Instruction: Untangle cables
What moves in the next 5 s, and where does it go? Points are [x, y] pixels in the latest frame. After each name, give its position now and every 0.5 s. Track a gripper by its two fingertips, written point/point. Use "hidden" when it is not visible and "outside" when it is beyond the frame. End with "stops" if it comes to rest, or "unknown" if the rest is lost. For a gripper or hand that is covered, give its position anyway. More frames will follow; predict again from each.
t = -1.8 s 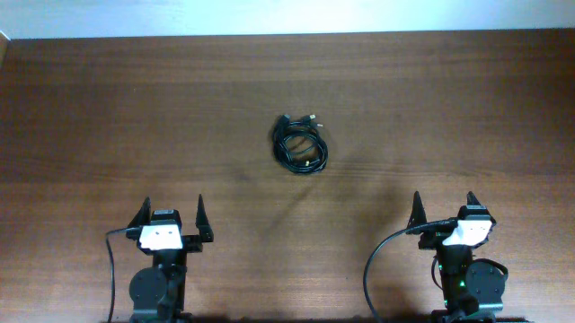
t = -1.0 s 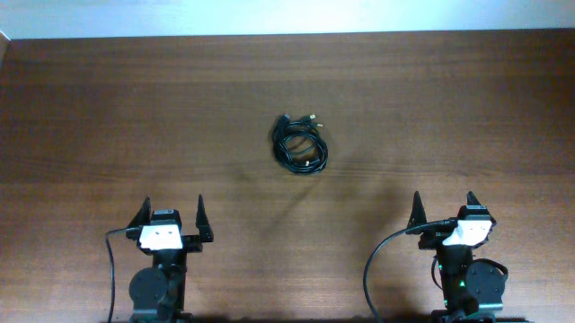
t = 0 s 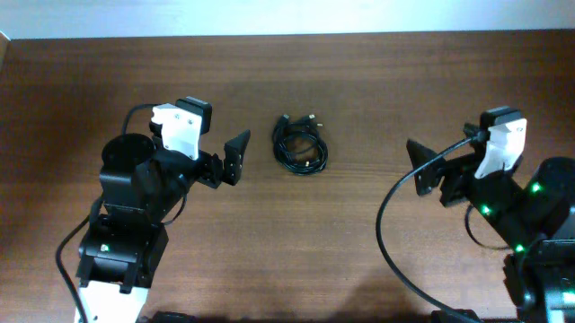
thick black cable: [300, 144] [300, 144] [300, 144] [300, 144] [303, 144] [307, 144] [308, 144] [309, 126] [286, 125] [233, 145] [174, 170]
short black USB cable: [301, 145] [301, 145] [301, 145] [301, 145] [305, 146] [309, 146] [310, 146] [305, 130] [288, 156] [243, 177] [193, 194]
thin black USB cable: [301, 147] [301, 147] [301, 147] [301, 147] [305, 148] [309, 148] [310, 148] [305, 132] [288, 158] [243, 179] [193, 197]
robot's left gripper: [197, 114]/[247, 132] [202, 85]/[250, 89] [250, 142]/[286, 142] [266, 149]/[287, 142] [275, 154]/[295, 148] [286, 147]/[306, 143] [280, 151]/[293, 144] [291, 143]/[291, 143] [268, 61]/[268, 61] outside [70, 7]/[70, 7]
robot's right gripper: [411, 143]/[462, 128] [411, 116]/[471, 96] [414, 124]/[471, 105] [415, 126]/[469, 107] [410, 124]/[463, 106] [407, 122]/[458, 105] [406, 123]/[457, 106] [405, 124]/[456, 106] [367, 133]/[404, 106] [287, 165]/[305, 127] [224, 206]/[221, 163]

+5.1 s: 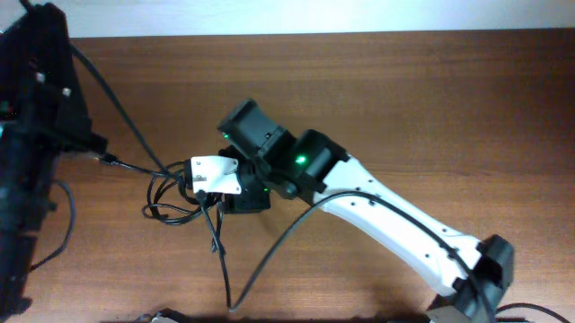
thick black cable: [162, 175] [234, 157] [298, 154] [323, 175] [323, 175] [323, 175] [323, 175] [323, 175] [314, 172] [346, 170] [364, 166]
short black USB cable: [181, 197] [239, 195] [289, 200] [287, 205] [287, 205] [287, 205] [287, 205] [287, 205] [287, 196] [331, 181] [349, 170]
thin black USB cable: [181, 200] [239, 197] [289, 200] [289, 206] [289, 206] [289, 206] [289, 206] [289, 206] [291, 200] [337, 185] [357, 175]
robot's left gripper: [54, 13]/[54, 13] [38, 31]/[38, 31] [294, 57]/[294, 57] outside [31, 97]/[113, 74] [65, 181]/[134, 157] [107, 166]/[169, 146] [107, 169]/[169, 149] [108, 172]/[169, 152] [296, 123]/[318, 156] [272, 80]/[276, 135]
robot's right gripper: [220, 209]/[216, 177] [215, 193]/[215, 193] [382, 91]/[382, 91] [356, 28]/outside [458, 103]/[532, 90] [403, 208]/[447, 201] [274, 207]/[311, 189] [283, 200]/[320, 184] [287, 205]/[287, 205] [368, 115]/[368, 115] [373, 108]/[373, 108]

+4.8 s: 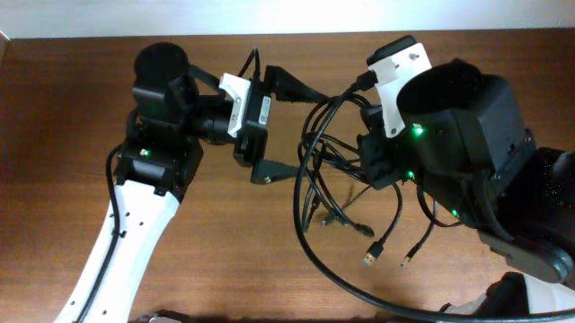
thick black cable: [364, 170] [364, 159] [356, 165] [332, 131] [254, 106] [214, 93] [181, 81] [148, 69] [253, 88] [380, 113] [420, 125]
short black USB cable: [350, 175] [346, 163] [336, 169] [325, 143] [444, 108] [416, 115] [362, 128] [308, 142] [305, 144] [309, 145] [310, 145]
thin black USB cable: [358, 179] [355, 168] [345, 174] [326, 146] [452, 116] [423, 122] [367, 133] [311, 144] [306, 146] [310, 148] [311, 148]
robot's left gripper: [330, 102]/[318, 173] [293, 80]/[288, 140] [334, 75]/[320, 134] [305, 94]/[305, 94] [38, 87]/[38, 87] [46, 84]/[46, 84] [111, 12]/[111, 12] outside outside outside [493, 71]/[500, 77]
robot's right gripper: [366, 114]/[366, 114] [375, 105]/[375, 105] [361, 121]/[361, 121] [366, 117]/[366, 117] outside outside [401, 81]/[401, 81] [314, 107]/[314, 107] [429, 55]/[519, 14] [422, 66]/[508, 26] [442, 86]/[531, 44]

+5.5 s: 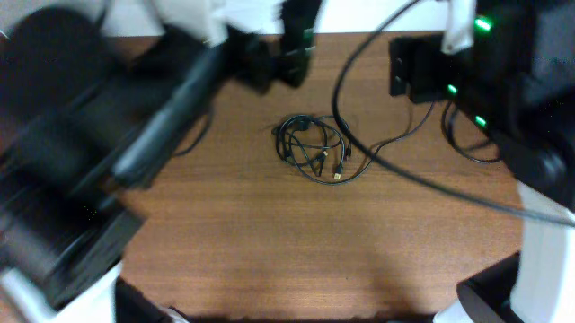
thick black cable: [418, 130] [418, 130] [418, 130] [396, 124] [369, 117] [342, 109] [365, 120] [422, 108] [472, 85] [510, 67] [503, 65]
short black USB cable: [310, 145] [310, 145] [310, 145] [320, 157] [332, 172] [344, 187] [312, 197] [298, 199] stops
thin black USB cable: [311, 148] [311, 148] [311, 148] [320, 160] [332, 175] [344, 190] [315, 200] [302, 203] stops
robot's left gripper: outside outside/[72, 84] outside/[91, 124] [17, 153]/[102, 133] [23, 157]/[108, 138] [30, 161]/[112, 144] [35, 165]/[116, 149] stops
robot's right gripper: [392, 44]/[458, 35] [514, 51]/outside [380, 117]/[409, 141] [369, 140]/[390, 169] [421, 41]/[421, 42] [352, 29]/[352, 29] [422, 73]/[422, 73] [516, 40]/[516, 40] outside [513, 40]/[519, 43] outside

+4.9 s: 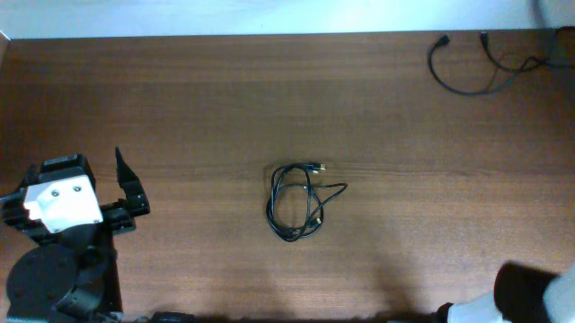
short black USB cable: [298, 199] [299, 200] [299, 202] [299, 197] [291, 131] [313, 139] [243, 141] [145, 156] [267, 133] [381, 98] [438, 76]
thin black USB cable: [302, 203] [302, 204] [303, 206] [302, 202] [291, 134] [311, 146] [240, 147] [145, 156] [270, 139] [385, 109] [434, 100]
robot's left gripper: [37, 167]/[117, 151] [43, 172]/[121, 158] [48, 177]/[125, 164] [60, 178]/[135, 169] [169, 144]/[225, 164] [297, 142]/[303, 173] [280, 155]/[280, 155] [140, 196]/[141, 196] [292, 117]/[292, 118] [271, 150]/[297, 166] [285, 116]/[316, 147]
robot's right gripper: outside [344, 180]/[376, 179] [326, 147]/[357, 174] [341, 210]/[345, 222] [298, 121]/[298, 121] [313, 100]/[313, 100] [356, 65]/[356, 65] outside [358, 67]/[399, 48] [412, 29]/[412, 29] outside

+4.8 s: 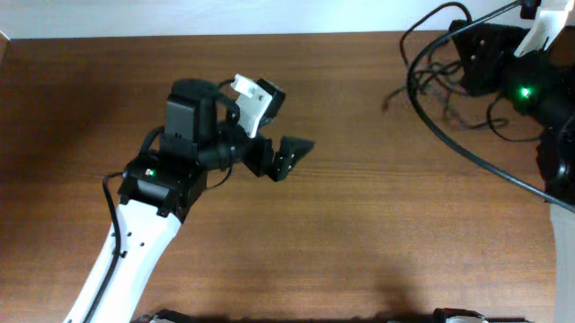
short black USB cable: [436, 72] [440, 81] [445, 81] hidden [340, 103] [326, 94] [319, 90] stops
thin black USB cable: [440, 85] [427, 117] [346, 90] [117, 153] [166, 126] [313, 77] [413, 136] [456, 201] [463, 202] [481, 188] [511, 164]
robot's left gripper: [277, 115]/[312, 144] [335, 117]/[336, 164] [269, 136]/[269, 136] [117, 171]/[117, 171] [158, 142]/[158, 142] [241, 30]/[241, 30] [497, 78]/[500, 86] outside [99, 86]/[183, 97] [110, 99]/[189, 109] [116, 109]/[192, 119]
robot's right gripper: [453, 25]/[453, 25] outside outside outside [327, 72]/[327, 72] outside [573, 23]/outside [531, 24]/outside [499, 132]/[520, 165] [456, 202]/[441, 224] [545, 131]/[545, 131]

